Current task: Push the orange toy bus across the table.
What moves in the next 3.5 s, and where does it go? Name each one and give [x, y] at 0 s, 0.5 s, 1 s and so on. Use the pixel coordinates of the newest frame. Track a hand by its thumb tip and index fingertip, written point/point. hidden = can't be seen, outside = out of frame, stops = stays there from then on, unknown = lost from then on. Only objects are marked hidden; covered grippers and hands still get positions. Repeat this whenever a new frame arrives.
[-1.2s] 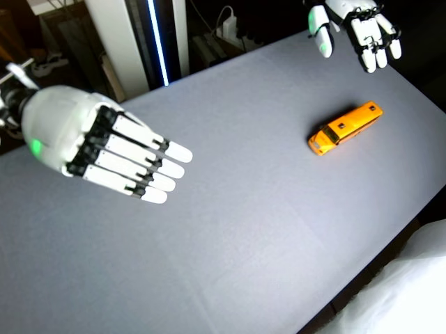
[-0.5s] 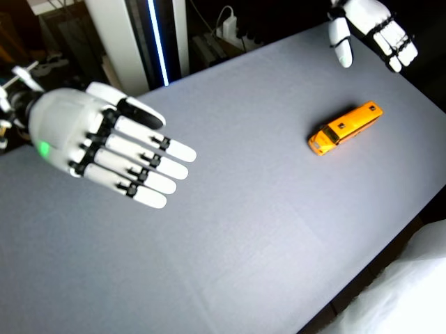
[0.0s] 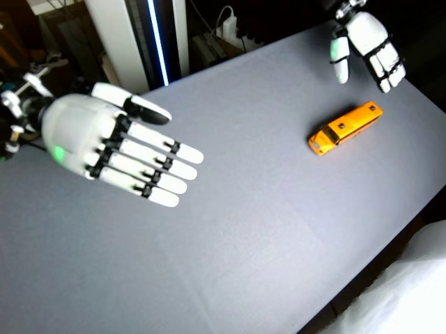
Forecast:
orange toy bus: [346, 128] [346, 128] [335, 134] [325, 139] [297, 155] [270, 170] [246, 184] [226, 196]
left robot hand: [169, 119]/[201, 158] [170, 115]/[203, 157] [171, 115]/[203, 157] [171, 115]/[203, 157] [169, 113]/[201, 154] [167, 112]/[200, 151] [156, 89]/[191, 110] [157, 59]/[206, 59]
right robot hand: [343, 81]/[386, 91] [339, 91]/[380, 103] [331, 96]/[371, 110] [323, 102]/[362, 118] [319, 89]/[365, 107] [316, 76]/[368, 97] [325, 30]/[397, 32] [319, 17]/[406, 17]

